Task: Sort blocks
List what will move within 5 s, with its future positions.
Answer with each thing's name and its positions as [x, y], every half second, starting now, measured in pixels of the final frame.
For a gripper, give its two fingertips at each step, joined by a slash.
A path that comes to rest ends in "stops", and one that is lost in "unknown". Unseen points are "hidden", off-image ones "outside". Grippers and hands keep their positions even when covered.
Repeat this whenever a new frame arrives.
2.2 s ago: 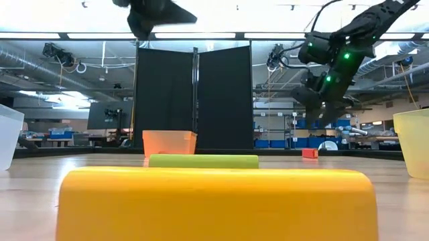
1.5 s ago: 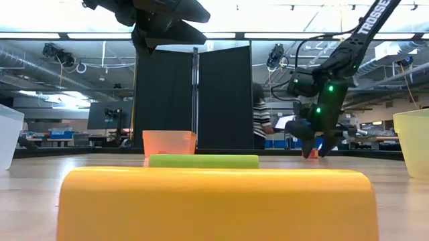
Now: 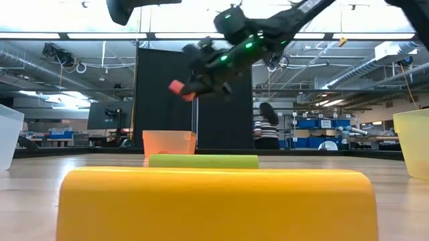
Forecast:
red block: [182, 90] hidden hidden hidden hidden hidden hidden [169, 153] stops
green block: [204, 169] [204, 169] [204, 169] [204, 169] [204, 169] [204, 168] [121, 88] [11, 40] hidden hidden hidden
yellow block: [217, 209] [217, 209] [217, 209] [217, 209] [217, 209] [217, 209] [217, 209] [217, 209] [217, 209] [217, 209] [212, 190]
robot's left gripper: outside [174, 2]/outside [185, 61]/[186, 44] [210, 107]/[196, 90] [207, 153]/[188, 148] [200, 185]/[196, 191] [184, 91]/[184, 89] outside outside outside outside
robot's right gripper: [182, 92]/[185, 95] [173, 93]/[185, 102] [248, 35]/[251, 49] [281, 30]/[282, 47] [285, 24]/[285, 43] [294, 6]/[289, 33] outside outside outside/[171, 47] [288, 112]/[233, 128] outside/[251, 234]

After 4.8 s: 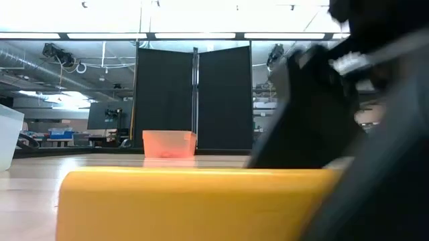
yellow block: [217, 209] [196, 133] hidden hidden hidden hidden hidden hidden hidden hidden hidden
robot's left gripper: outside outside outside [134, 16]/outside [121, 35]/[114, 11] [153, 43]/[153, 37] [117, 66]/[117, 66] [110, 80]/[110, 80] [102, 60]/[102, 60] [100, 57]/[100, 57] [103, 51]/[102, 50]
robot's right gripper: outside/[246, 198] [270, 232]/[259, 216] outside outside outside [365, 38]/[364, 39] [331, 52]/[331, 52] [347, 70]/[347, 70] [349, 63]/[349, 63] [349, 65]/[347, 66] [348, 65]/[347, 66]

